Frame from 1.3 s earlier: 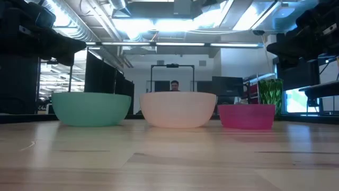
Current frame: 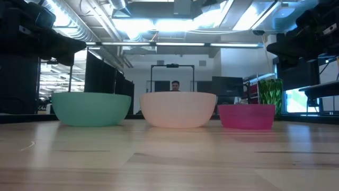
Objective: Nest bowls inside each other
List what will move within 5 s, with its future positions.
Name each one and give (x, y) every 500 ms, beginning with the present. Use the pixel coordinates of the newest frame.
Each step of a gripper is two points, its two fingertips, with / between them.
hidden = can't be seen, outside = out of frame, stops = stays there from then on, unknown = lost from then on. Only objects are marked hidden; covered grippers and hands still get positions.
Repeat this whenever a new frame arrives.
mint green bowl: (91, 109) (91, 109) (91, 109) (91, 109) (91, 109) (91, 109) (91, 109) (91, 109) (96, 109) (100, 109) (102, 103)
robot's left gripper: (85, 47)/(85, 47) (85, 46)/(85, 46) (85, 47)/(85, 47) (85, 46)/(85, 46) (87, 44)/(87, 43) (102, 40)/(102, 37) (125, 65)/(121, 64) (127, 89)/(121, 89) (121, 98)/(115, 98) (130, 98)/(124, 98) (125, 104)/(121, 104)
robot's right gripper: (266, 49)/(266, 49) (266, 49)/(266, 49) (266, 49)/(266, 49) (266, 49)/(266, 49) (266, 49)/(266, 49) (264, 42)/(264, 42) (263, 40)/(263, 40) (264, 46)/(264, 46) stops

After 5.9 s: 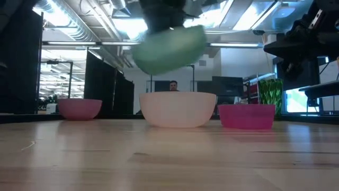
mint green bowl: (170, 50) (180, 98) (178, 100) stops
red bowl: hidden hidden hidden hidden hidden hidden hidden hidden (209, 25) (188, 59) (182, 77)
robot's left gripper: (164, 58)/(164, 58) (173, 95)/(173, 95) (165, 80)/(166, 77) (164, 45)/(164, 40) (160, 31)/(158, 28) (159, 30)/(156, 27) (159, 30)/(156, 27) (159, 30)/(157, 27) (155, 19)/(152, 15) (134, 8)/(134, 6) (132, 9)/(132, 6)
robot's right gripper: (263, 50)/(263, 50) (264, 50)/(264, 50) (267, 39)/(266, 41) outside outside outside outside outside (219, 46)/(219, 46) (184, 76)/(184, 76) (181, 84)/(182, 86)

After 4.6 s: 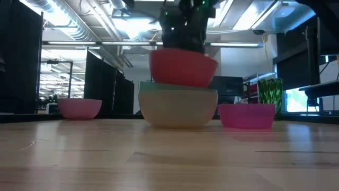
red bowl: (183, 67) (182, 79) (181, 90) (180, 95) stops
robot's left gripper: (132, 8)/(133, 6) (131, 13)/(131, 11) (118, 46)/(120, 45) (89, 82)/(94, 84) (92, 96)/(97, 97) (91, 98)/(96, 99) (93, 98)/(98, 99) (96, 96)/(101, 97) (92, 99)/(97, 100) (89, 99)/(93, 101) (89, 99)/(93, 101)
robot's right gripper: (184, 84)/(184, 84) (185, 68)/(185, 71) outside/(227, 8) outside/(273, 5) outside/(275, 7) outside/(275, 7) outside/(274, 7) stops

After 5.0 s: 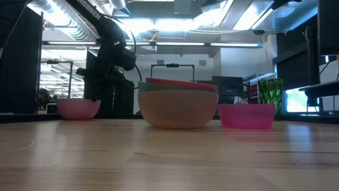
mint green bowl: (177, 101) (177, 101) (177, 101) (177, 101) (177, 100) (175, 97) (173, 95) stops
red bowl: (180, 95) (180, 95) (180, 95) (180, 95) (179, 92) (175, 90) (173, 91) stops
pink bowl: (78, 109) (78, 109) (87, 102) (121, 78) (160, 59) (172, 60) (172, 70) (173, 76) stops
small magenta bowl: (247, 116) (247, 116) (247, 116) (247, 116) (247, 116) (247, 116) (247, 116) (247, 116) (247, 116) (247, 116) (252, 110)
robot's left gripper: (89, 99)/(93, 101) (90, 100)/(91, 100) (92, 98)/(92, 98) (125, 69)/(125, 69) (147, 20)/(147, 20) (151, 50)/(151, 50) (159, 52)/(159, 52) (164, 49)/(161, 47) (146, 2)/outside outside outside
robot's right gripper: (273, 1)/(272, 8) (273, 1)/(272, 8) (273, 1)/(272, 8) (270, 10)/(270, 17) (271, 36)/(274, 41) (274, 34)/(277, 39) (276, 29)/(278, 34) (269, 30)/(269, 36) (244, 65)/(243, 70) (241, 101)/(241, 102) (244, 115)/(244, 115)

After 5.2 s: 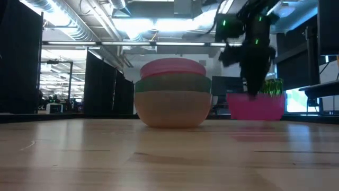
small magenta bowl: (256, 107) (191, 19) (174, 64) hidden hidden hidden hidden hidden hidden hidden hidden
blue faceted tumbler: hidden hidden hidden hidden hidden hidden hidden hidden hidden (110, 32) (105, 58)
robot's left gripper: outside outside outside outside outside outside outside outside outside outside (117, 41)/(117, 41)
robot's right gripper: (249, 98)/(249, 98) (201, 56)/(201, 56) (176, 75)/(176, 75) (184, 60)/(184, 65) (205, 3)/(202, 15) outside/(208, 6) outside/(208, 6) outside/(208, 6) outside/(211, 8) outside outside/(301, 1)

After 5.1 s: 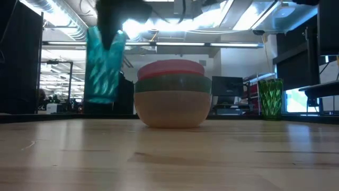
blue faceted tumbler: (104, 65) (102, 86) (108, 87) stops
green faceted tumbler: (271, 99) (271, 99) (271, 99) (271, 99) (271, 99) (271, 99) (271, 99) (269, 98) (242, 74) (183, 29) (142, 13)
robot's left gripper: (109, 47)/(109, 47) (102, 68)/(102, 68) (109, 74)/(109, 74) (106, 60)/(105, 58) (119, 26)/(120, 23) (114, 21)/(113, 18) (112, 21)/(111, 19) (112, 21)/(111, 19) (112, 21)/(111, 19) (104, 11)/(105, 8) outside
robot's right gripper: outside/(299, 2) outside/(291, 2) outside/(289, 3) outside (231, 56)/(235, 56) (248, 68)/(254, 67) (256, 81)/(262, 79) (261, 97)/(263, 96) (241, 77)/(241, 77) (179, 28)/(179, 28) (138, 4)/(138, 4)

